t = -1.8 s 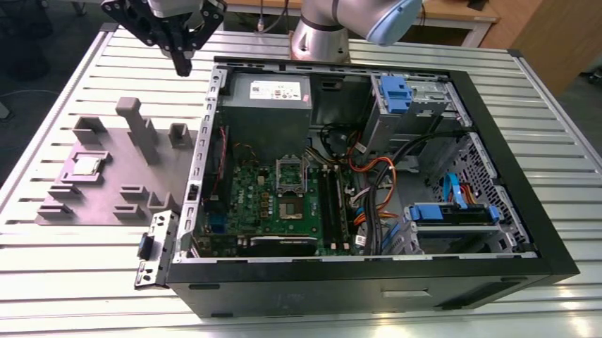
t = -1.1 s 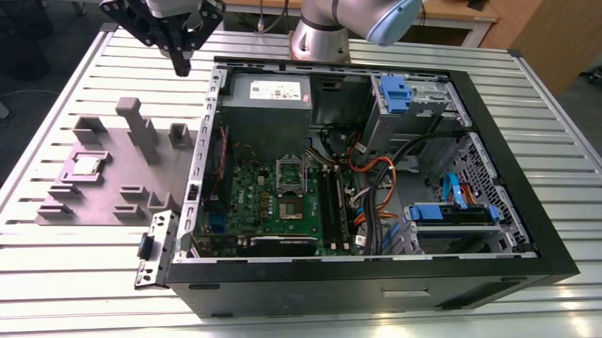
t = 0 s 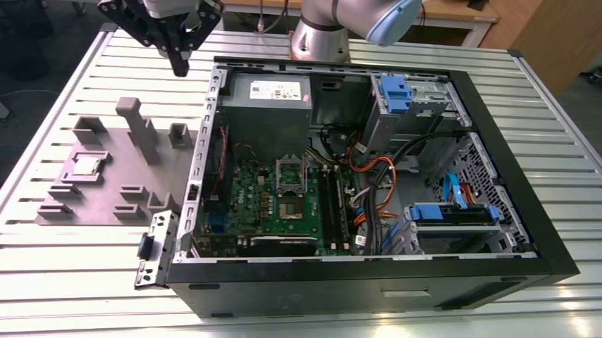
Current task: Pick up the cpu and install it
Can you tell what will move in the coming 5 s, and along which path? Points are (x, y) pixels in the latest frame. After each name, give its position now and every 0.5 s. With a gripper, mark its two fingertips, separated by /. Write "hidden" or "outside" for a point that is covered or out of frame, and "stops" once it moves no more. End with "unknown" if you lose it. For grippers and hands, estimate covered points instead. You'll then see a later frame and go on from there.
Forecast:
gripper: (185, 76)/(185, 76) (185, 76)/(185, 76) (184, 76)/(184, 76) (182, 77)/(182, 77) (180, 77)/(179, 77) (177, 77)/(177, 77) (176, 77)/(175, 77) (174, 77)/(174, 77) (172, 77)/(172, 77) stops

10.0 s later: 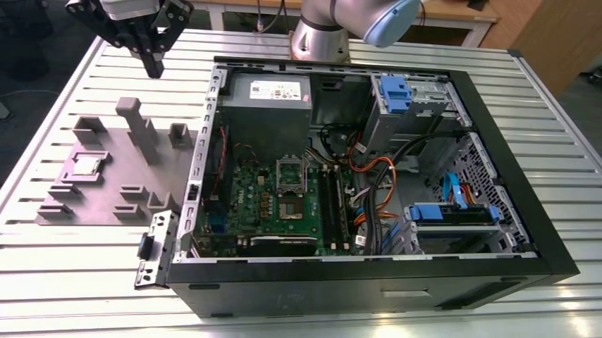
gripper: (160, 78)/(160, 78) (157, 78)/(157, 78) (155, 78)/(155, 78) (154, 78)/(154, 78) (153, 78)/(153, 78) (152, 78)/(151, 78) (149, 78)/(149, 78) (148, 78)/(148, 78) (147, 78)/(146, 78) (141, 78)/(141, 78) (134, 78)/(134, 78)

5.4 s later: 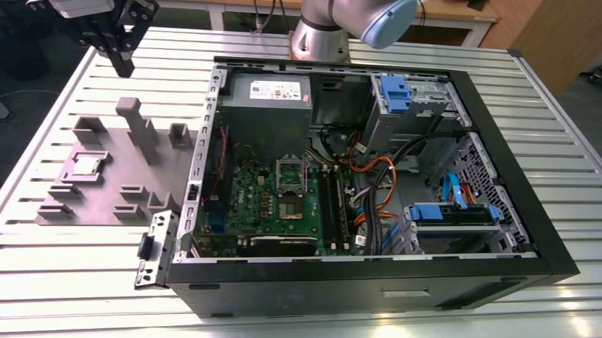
gripper: (130, 78)/(130, 78) (128, 78)/(127, 78) (125, 78)/(124, 78) (121, 78)/(121, 78) (118, 78)/(118, 78) (115, 78)/(115, 78) (113, 78)/(112, 78) stops

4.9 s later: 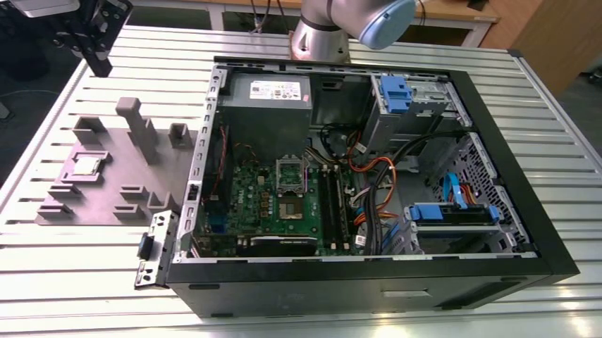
gripper: (109, 79)/(109, 79) (109, 78)/(109, 78) (109, 78)/(109, 78) (104, 79)/(104, 79) (93, 79)/(93, 79) (83, 79)/(83, 79) (74, 79)/(74, 79) (62, 79)/(62, 79) (46, 81)/(45, 81) (33, 83)/(33, 83) (31, 90)/(30, 90)

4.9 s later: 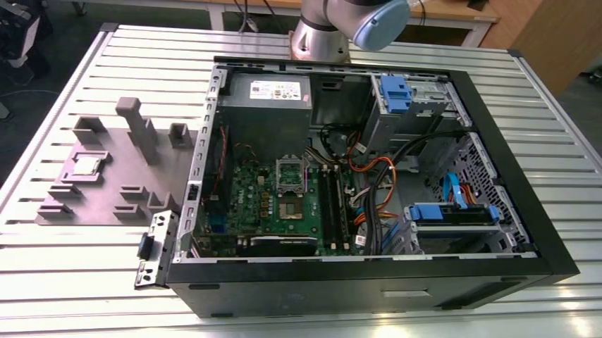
gripper: (31, 89)/(30, 89) (30, 91)/(30, 91) (30, 91)/(29, 91) (29, 91)/(29, 91) (32, 92)/(27, 91) (39, 92)/(19, 91) (47, 91)/(8, 89) (50, 90)/(3, 87) (54, 93)/(2, 90) (56, 97)/(4, 94) (58, 101)/(6, 99)

